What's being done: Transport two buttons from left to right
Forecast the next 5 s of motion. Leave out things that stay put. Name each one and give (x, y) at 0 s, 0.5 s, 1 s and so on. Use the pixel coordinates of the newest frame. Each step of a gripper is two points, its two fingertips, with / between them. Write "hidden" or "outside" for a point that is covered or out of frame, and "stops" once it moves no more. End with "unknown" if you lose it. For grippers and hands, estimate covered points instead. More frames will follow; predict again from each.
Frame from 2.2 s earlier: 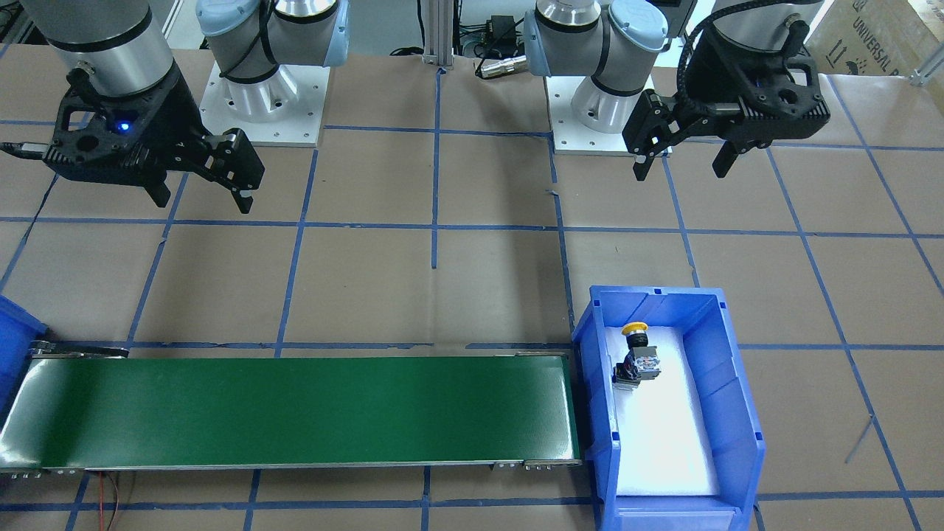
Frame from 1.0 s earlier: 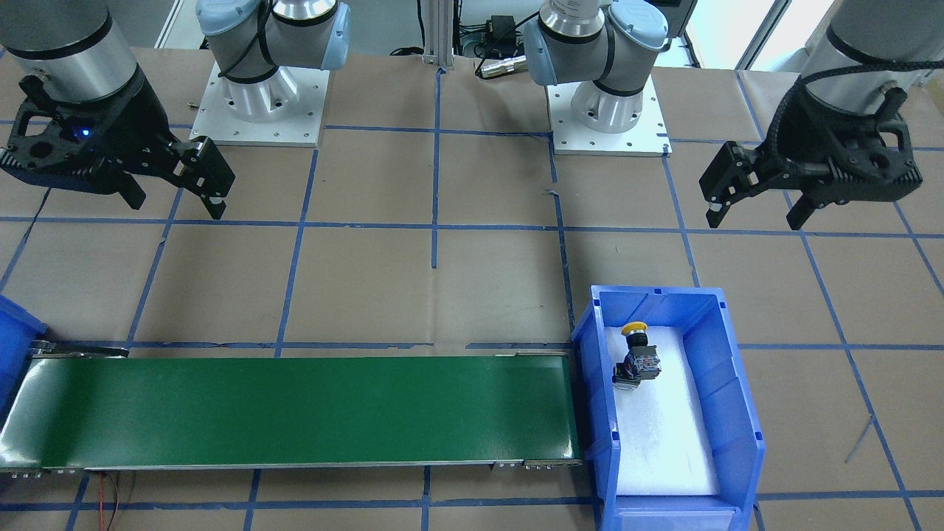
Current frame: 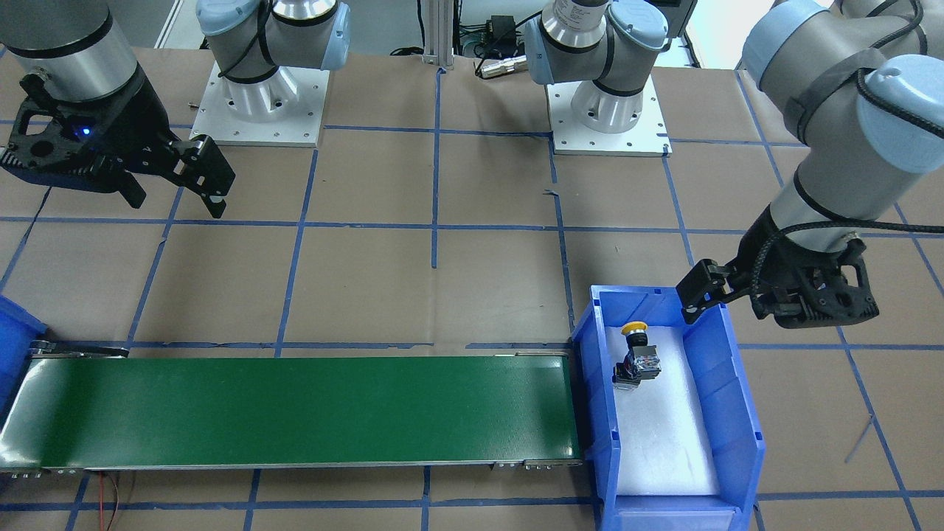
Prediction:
yellow-capped push button: (640, 348) (640, 348) (640, 348) (640, 348) (640, 348) (640, 348) (640, 348) (640, 348) (640, 348) (654, 334) (670, 318)
robot's left gripper: (754, 313)/(689, 317) (709, 331)/(646, 339) (695, 345)/(635, 353) (690, 344)/(631, 352) (682, 346)/(625, 354) (677, 349)/(620, 357) (673, 350)/(617, 357) (670, 352)/(620, 358) (656, 355)/(630, 358) (667, 354)/(640, 357) (684, 322)/(655, 325)

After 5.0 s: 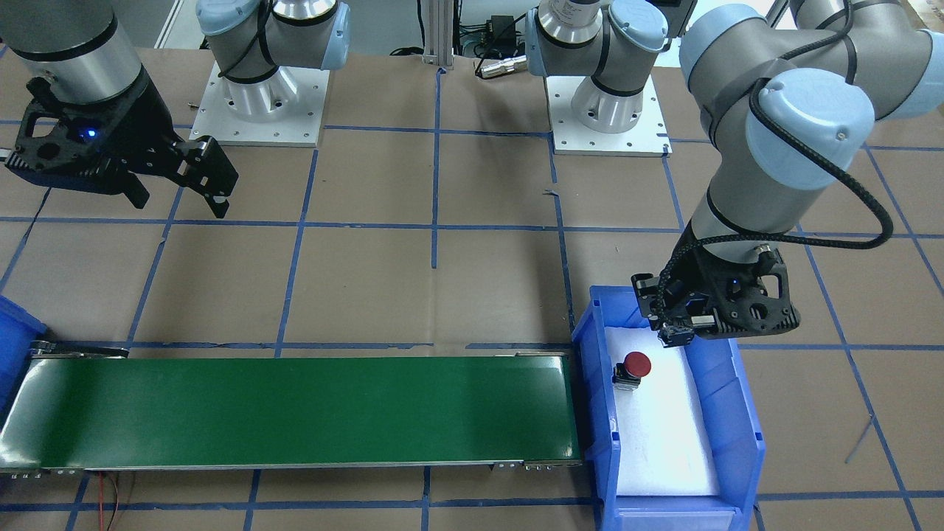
yellow-capped push button: (671, 317) (593, 322) (517, 329) (501, 362) (499, 385) (499, 401) stops
robot's left gripper: (683, 321)/(653, 324) (616, 308)/(585, 311) (555, 349)/(525, 350) (535, 378)/(507, 379) (525, 395)/(497, 395) (518, 404)/(492, 404) (521, 406)/(486, 406) (551, 384)/(487, 385) (615, 317)/(546, 321) (681, 253)/(609, 261) (687, 235)/(616, 244)
robot's right gripper: (222, 212)/(148, 203) (220, 212)/(146, 203) (218, 214)/(144, 206) (209, 223)/(133, 214) (200, 230)/(123, 220) (190, 247)/(112, 235) (227, 248)/(150, 239) (232, 245)/(156, 236) (230, 242)/(154, 234) stops

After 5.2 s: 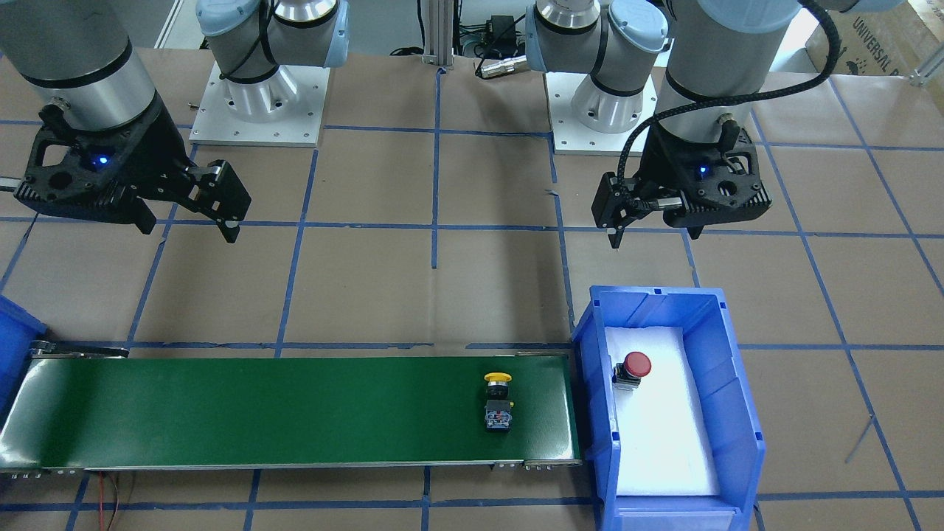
robot's left gripper: (687, 235)/(616, 243) (689, 235)/(618, 243) (692, 235)/(621, 244) (712, 238)/(641, 247) (733, 242)/(660, 248) stops

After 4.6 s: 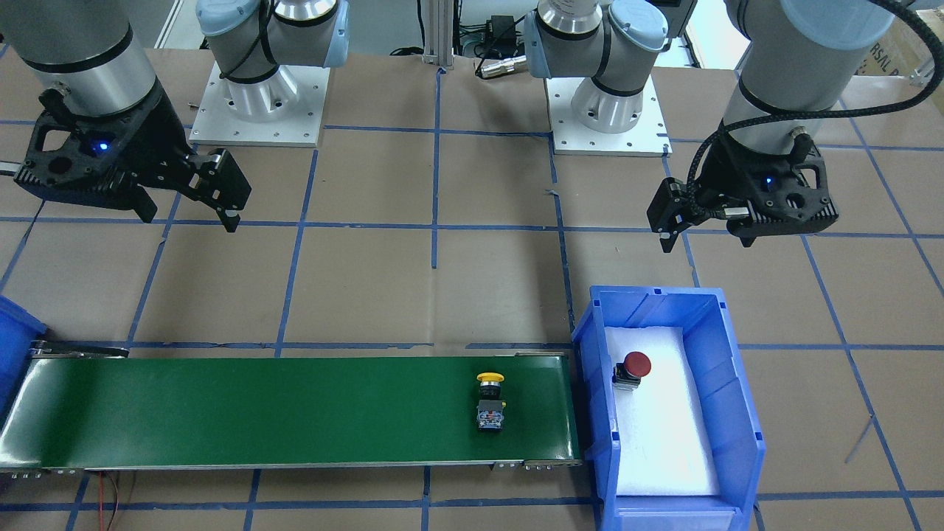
yellow-capped push button: (490, 401) (481, 402) (472, 403) (463, 403) (454, 403) (445, 403) (435, 403) (427, 403) (418, 403) (409, 403) (399, 403)
robot's left gripper: (739, 242)/(667, 247) (739, 241)/(667, 246) (740, 238)/(668, 244) (733, 231)/(661, 236) (713, 229)/(643, 231) (725, 224)/(653, 227) (696, 218)/(624, 221) (729, 229)/(657, 225) (743, 227)/(674, 233) (714, 228)/(643, 232) (698, 233)/(628, 236)
robot's right gripper: (232, 226)/(156, 217) (233, 226)/(157, 217) (241, 227)/(166, 219) (250, 227)/(175, 220) (269, 226)/(198, 221) (269, 224)/(197, 219) (267, 223)/(195, 218) (262, 224)/(190, 218) stops

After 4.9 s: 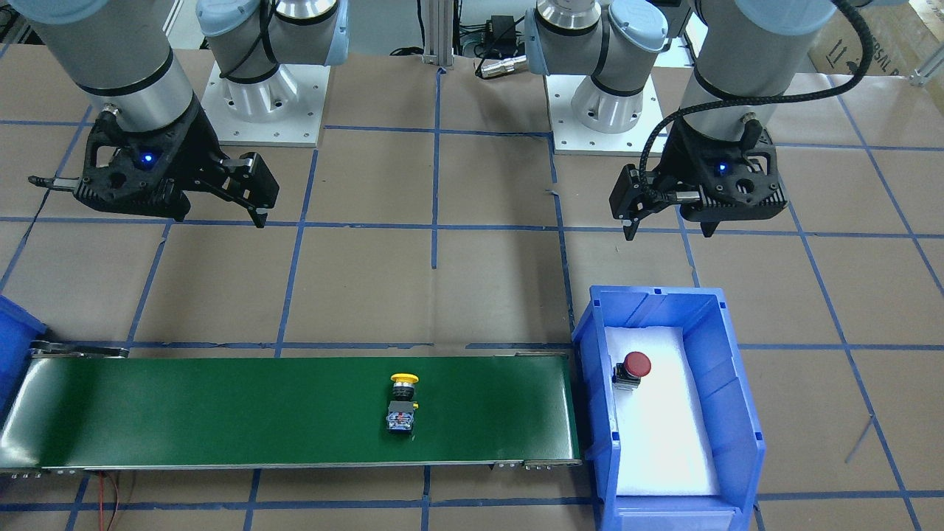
yellow-capped push button: (401, 403) (393, 403) (384, 404) (376, 404) (367, 404) (359, 404) (349, 404) (339, 404) (329, 404) (320, 404) (310, 404)
robot's left gripper: (701, 232)/(630, 236) (690, 234)/(622, 237) (704, 235)/(633, 238) (705, 233)/(633, 237) (711, 229)/(639, 234) (720, 218)/(645, 223) (718, 219)/(643, 224) stops
robot's right gripper: (261, 222)/(187, 216) (260, 221)/(187, 216) (258, 222)/(184, 216) (258, 222)/(185, 216) (258, 222)/(185, 216) (257, 220)/(184, 214) (257, 220)/(184, 214) (257, 220)/(184, 214) (257, 220)/(185, 214) (244, 220)/(170, 213) (124, 218)/(48, 205)

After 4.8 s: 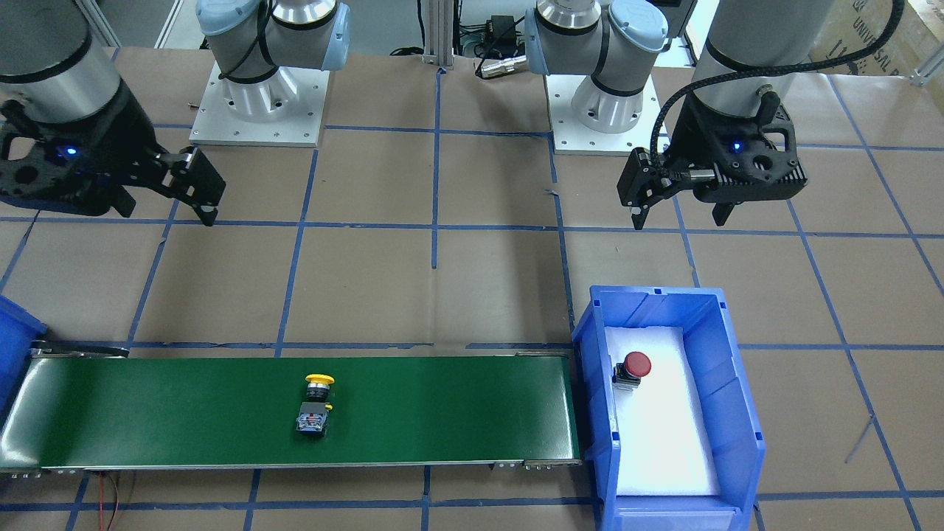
yellow-capped push button: (316, 404) (305, 404) (295, 404) (284, 404) (273, 404) (263, 404) (253, 404) (243, 404) (233, 404) (222, 405) (214, 406)
robot's left gripper: (712, 221)/(639, 226) (712, 221)/(639, 226) (712, 221)/(639, 225) (713, 219)/(639, 223) (714, 219)/(641, 223) (715, 219)/(641, 223) (733, 229)/(658, 231) (730, 295)/(658, 296) (715, 370)/(648, 369) (692, 373)/(631, 372) (680, 367)/(628, 366)
robot's right gripper: (202, 220)/(127, 211) (85, 211)/(9, 197) (80, 255)/(6, 243) (78, 382)/(6, 375) (135, 423)/(71, 420) (174, 427)/(109, 428) (173, 423)/(106, 422) (180, 422)/(112, 421) stops

